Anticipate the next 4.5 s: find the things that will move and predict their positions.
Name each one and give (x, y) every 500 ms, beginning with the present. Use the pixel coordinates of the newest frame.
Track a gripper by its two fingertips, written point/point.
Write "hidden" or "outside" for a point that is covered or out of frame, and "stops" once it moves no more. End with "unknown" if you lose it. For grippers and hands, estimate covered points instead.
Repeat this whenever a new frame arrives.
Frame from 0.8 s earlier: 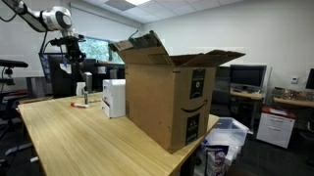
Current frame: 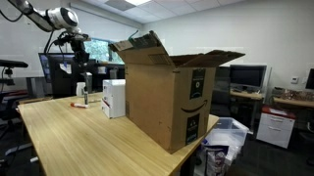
black and white marker: (84, 73) (81, 83) (78, 94) (80, 101) stops
gripper: (86, 69)/(85, 70) (82, 78)/(81, 78) (79, 86)/(78, 85) (83, 83)/(80, 81) (82, 79)/(76, 76) (85, 78)/(75, 76) (98, 70)/(88, 70) (104, 64)/(93, 64) (101, 62)/(91, 62) (100, 64)/(89, 64)

